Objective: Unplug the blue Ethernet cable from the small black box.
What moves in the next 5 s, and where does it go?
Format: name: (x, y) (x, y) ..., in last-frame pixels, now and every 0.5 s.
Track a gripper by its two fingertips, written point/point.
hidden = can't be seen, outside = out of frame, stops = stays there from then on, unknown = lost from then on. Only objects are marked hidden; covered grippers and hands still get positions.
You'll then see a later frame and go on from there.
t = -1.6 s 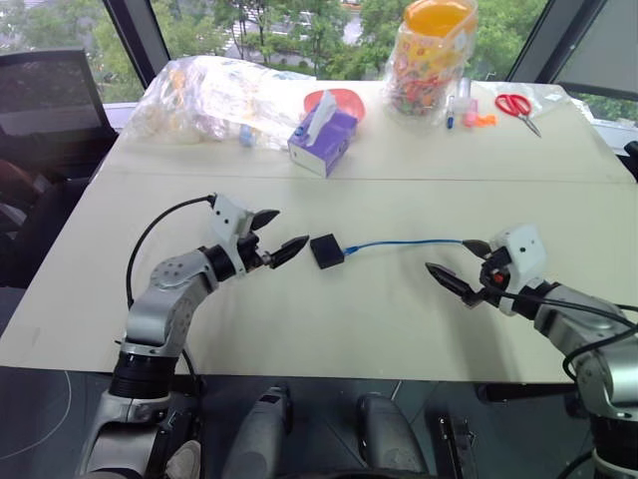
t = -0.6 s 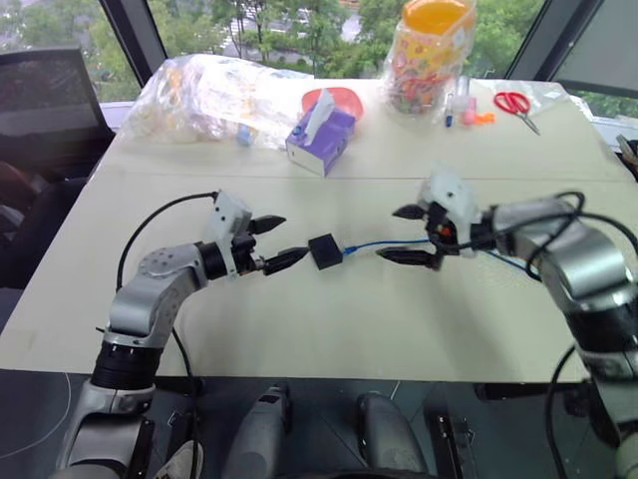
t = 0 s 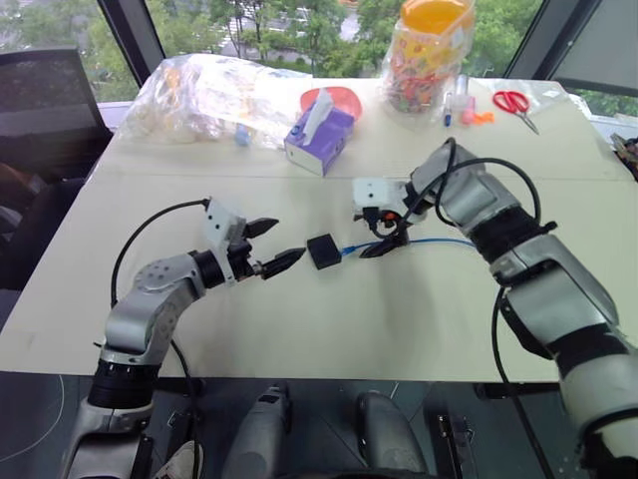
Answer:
small black box: (326, 251) (326, 223) (327, 194) (329, 176) (322, 191) (315, 201) (310, 210) (304, 221) (307, 223) stops
blue Ethernet cable: (465, 246) (465, 246) (465, 245) (467, 244) (462, 249) (459, 251) (457, 250) (454, 249) (459, 254) stops
left gripper: (279, 221)/(306, 249) (279, 207)/(306, 233) (278, 194)/(305, 217) (285, 181)/(311, 202) (297, 183)/(318, 204) (311, 195)/(321, 210) (313, 208)/(317, 219) (307, 219)/(309, 231) stops
right gripper: (353, 218)/(359, 256) (356, 204)/(359, 230) (358, 191)/(359, 204) (364, 182)/(363, 188) (358, 190)/(358, 197) (352, 197)/(353, 205) (353, 197)/(349, 219) (356, 195)/(343, 241) (349, 221)/(343, 238) (342, 226)/(334, 246) (341, 228)/(334, 243)

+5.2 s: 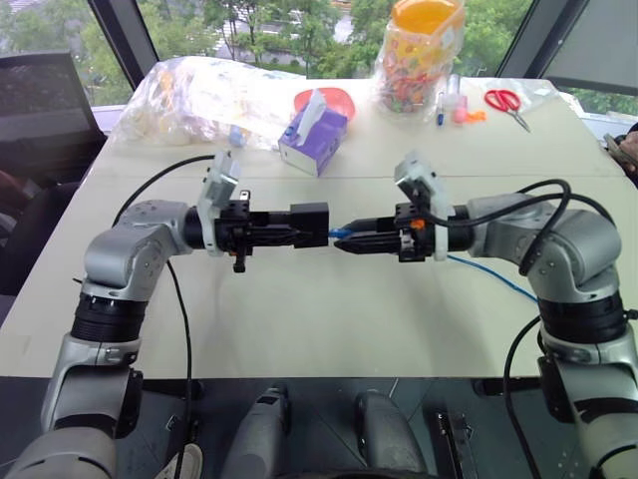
small black box: (309, 225) (310, 225) (310, 227) (311, 229) (314, 236) (320, 247) (319, 241) (318, 227) (317, 217) stops
left gripper: (310, 223)/(312, 235) (311, 223)/(313, 235) (311, 224)/(313, 236) (312, 226)/(314, 238) (315, 233)/(316, 246) (320, 244)/(320, 258) (320, 238)/(320, 252) (319, 225)/(321, 238) (318, 215)/(321, 228) stops
right gripper: (341, 229)/(334, 243) (339, 229)/(333, 243) (338, 230)/(332, 242) (337, 232)/(332, 241) (339, 240)/(335, 249) (342, 252)/(339, 262) (344, 247)/(341, 260) (346, 235)/(343, 252) (349, 224)/(344, 243) (347, 221)/(342, 240) (346, 218)/(341, 237)

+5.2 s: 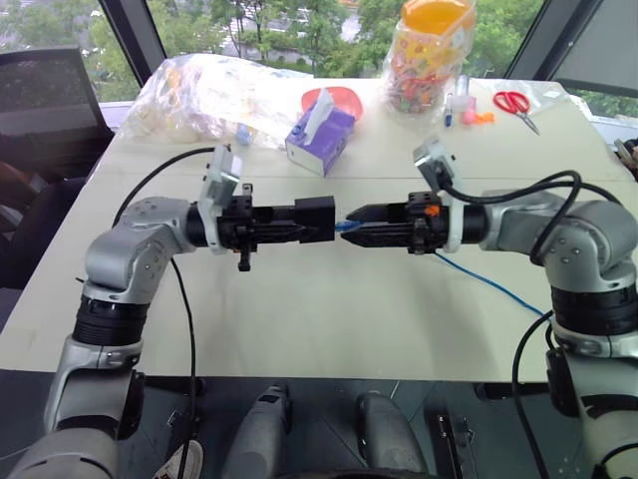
small black box: (315, 220) (316, 220) (316, 220) (318, 221) (320, 220) (307, 205) (313, 204) (314, 204) (314, 207) stops
left gripper: (316, 217)/(319, 230) (317, 217)/(320, 230) (317, 217)/(320, 230) (319, 218)/(322, 231) (321, 217)/(324, 230) (309, 202)/(313, 215) (315, 201)/(319, 214) (316, 201)/(320, 214) (316, 204)/(320, 217) stops
right gripper: (345, 217)/(340, 236) (343, 219)/(339, 233) (342, 223)/(339, 231) (345, 225)/(342, 234) (346, 224)/(344, 233) (372, 206)/(363, 230) (341, 205)/(335, 230) (342, 207)/(333, 230) (341, 211)/(335, 226) (339, 212)/(337, 222) (339, 212)/(335, 228)

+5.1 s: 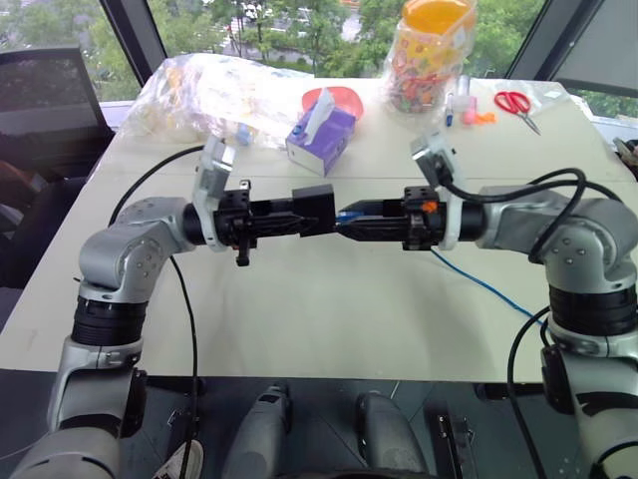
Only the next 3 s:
small black box: (314, 210) (314, 209) (312, 212) (306, 224) (312, 217) (336, 204) (334, 216)
left gripper: (315, 207)/(319, 220) (315, 206)/(318, 219) (313, 209)/(316, 222) (307, 221)/(309, 234) (312, 214)/(316, 227) (334, 203)/(338, 212) (332, 211)/(337, 223)
right gripper: (339, 212)/(335, 230) (344, 212)/(337, 224) (347, 215)/(341, 225) (366, 215)/(363, 222) (404, 190)/(398, 199) (440, 170)/(407, 196) (453, 184)/(421, 189)

